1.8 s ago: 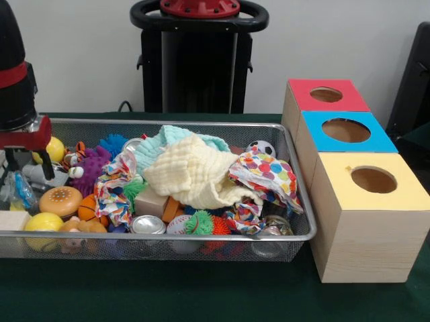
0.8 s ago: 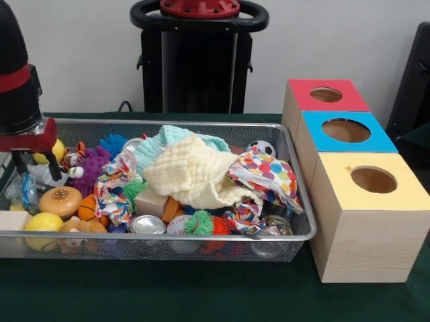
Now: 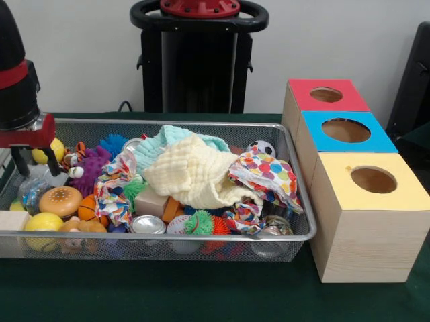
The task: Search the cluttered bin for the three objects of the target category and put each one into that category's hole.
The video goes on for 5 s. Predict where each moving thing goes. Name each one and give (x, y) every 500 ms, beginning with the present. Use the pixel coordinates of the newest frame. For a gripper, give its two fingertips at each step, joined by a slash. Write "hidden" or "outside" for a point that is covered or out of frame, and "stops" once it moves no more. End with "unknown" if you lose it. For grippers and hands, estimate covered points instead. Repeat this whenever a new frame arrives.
gripper: (52, 177)/(29, 177) (46, 164)/(23, 165) (61, 173)/(39, 174) (52, 183)/(30, 184) (49, 177)/(26, 178) (34, 163)/(10, 163) (40, 187)/(16, 187) (41, 196)/(18, 196) (38, 203)/(16, 204) stops

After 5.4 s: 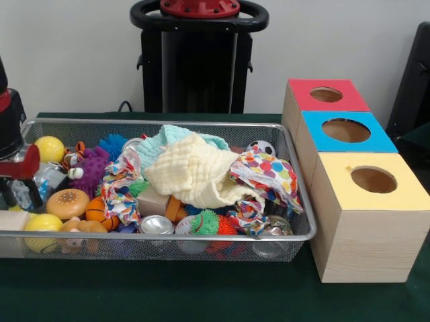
crushed clear plastic bottle: (29, 191) (30, 187) (35, 184) (34, 184) (36, 183) (35, 183) (34, 184) (36, 180) (38, 176) (40, 173) (43, 172)
toy hamburger: (68, 205) (71, 201) (80, 199) (76, 200) (72, 202) (73, 202) (77, 201) (74, 202) stops
gripper: (32, 206)/(15, 206) (25, 207)/(25, 207) (50, 201)/(50, 201) (36, 206)/(36, 206) (17, 207)/(17, 207) (25, 207)/(22, 206) (46, 208)/(21, 207) (49, 203)/(25, 202) (52, 194)/(29, 193) (55, 190)/(31, 190) (54, 191)/(32, 190)

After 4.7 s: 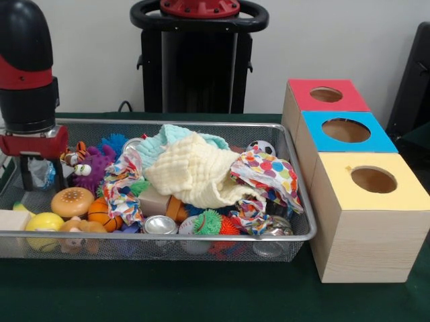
crushed clear plastic bottle: (40, 172) (44, 172) (44, 172) (42, 172) (42, 172) (45, 165) (45, 164) (29, 188) stops
purple spiky toy with eyes: (94, 168) (95, 168) (95, 168) (95, 168) (94, 169) (93, 169) (93, 170) (92, 170) (89, 171) stops
gripper: (56, 190)/(32, 190) (49, 190)/(37, 190) (42, 190)/(42, 190) (44, 190)/(42, 190) (56, 191)/(33, 190) (61, 188)/(38, 188) (78, 166)/(54, 166) (96, 152)/(72, 152) (106, 165)/(84, 166) (95, 169)/(76, 170) (96, 153)/(75, 154)

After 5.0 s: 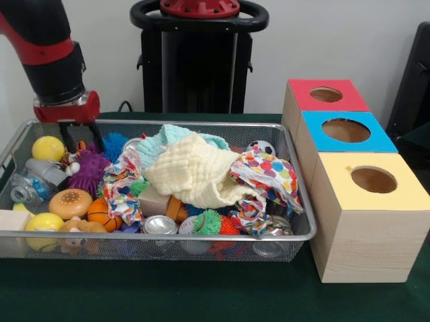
gripper: (96, 153)/(75, 154) (111, 137)/(88, 139) (97, 159)/(74, 161) (77, 176)/(55, 177) (74, 168)/(52, 169) (60, 162)/(37, 162) (39, 166)/(15, 166) (20, 183)/outside (1, 210)/outside (38, 218)/(8, 223) (71, 210)/(44, 216)

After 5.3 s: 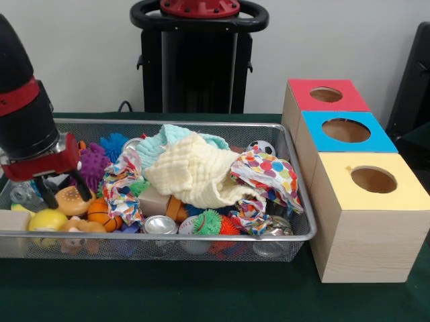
gripper: (82, 202)/(57, 208) (97, 175)/(74, 183) (99, 159)/(78, 170) (96, 165)/(77, 180) (115, 179)/(97, 196) (100, 168)/(82, 185) (52, 142)/(33, 160) (18, 142)/outside (35, 158)/(14, 177) (60, 169)/(42, 189) (60, 172)/(42, 192)

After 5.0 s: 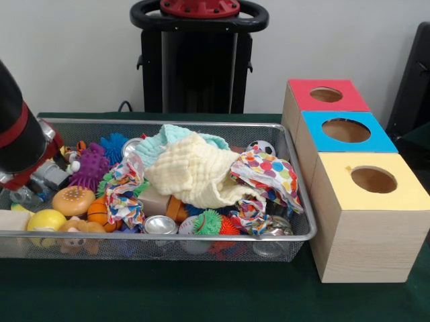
crushed clear plastic bottle: (30, 189) (31, 190) (33, 192) (33, 192) (32, 191) (30, 189) (31, 190) (33, 187) (32, 183) stops
gripper: (61, 172)/(42, 192) (55, 186)/(36, 205) (56, 191)/(38, 210) (55, 191)/(36, 210) (50, 189)/(32, 207) (30, 184)/(10, 202) (26, 185)/(5, 202) (33, 184)/(13, 201) (33, 177)/(14, 194) (27, 170)/(8, 187) (27, 170)/(9, 188)

